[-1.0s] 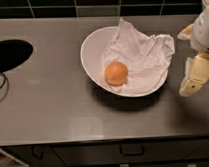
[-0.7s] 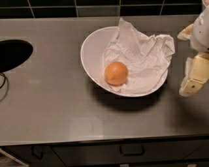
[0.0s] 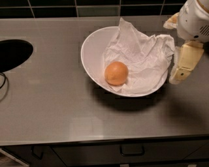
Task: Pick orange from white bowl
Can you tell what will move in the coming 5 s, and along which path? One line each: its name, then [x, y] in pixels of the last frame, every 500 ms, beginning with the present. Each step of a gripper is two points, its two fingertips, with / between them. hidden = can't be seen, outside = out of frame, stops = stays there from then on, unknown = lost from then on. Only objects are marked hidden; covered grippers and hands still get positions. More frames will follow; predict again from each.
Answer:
robot gripper: [165, 26]/[173, 82] [152, 28]/[163, 80] [140, 29]/[154, 78] [130, 32]/[145, 77] [125, 38]/[139, 79] [120, 45]/[134, 80] [118, 43]/[135, 82] [117, 44]/[133, 82] [113, 50]/[127, 84] [109, 54]/[121, 84] [107, 59]/[118, 83]

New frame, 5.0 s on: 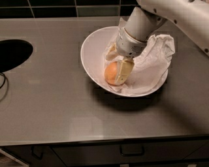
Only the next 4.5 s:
orange: [116, 73] [116, 73] [116, 73] [116, 73] [116, 73] [116, 73] [117, 73] [117, 72] [116, 67] [117, 63]
robot gripper: [107, 59]/[118, 83] [107, 61]/[117, 85] [108, 61]/[118, 86] [108, 62]/[118, 87] [109, 63]/[119, 88] [110, 65]/[117, 86] [110, 64]/[118, 86] [110, 62]/[118, 85] [107, 56]/[118, 81] [108, 51]/[119, 79]

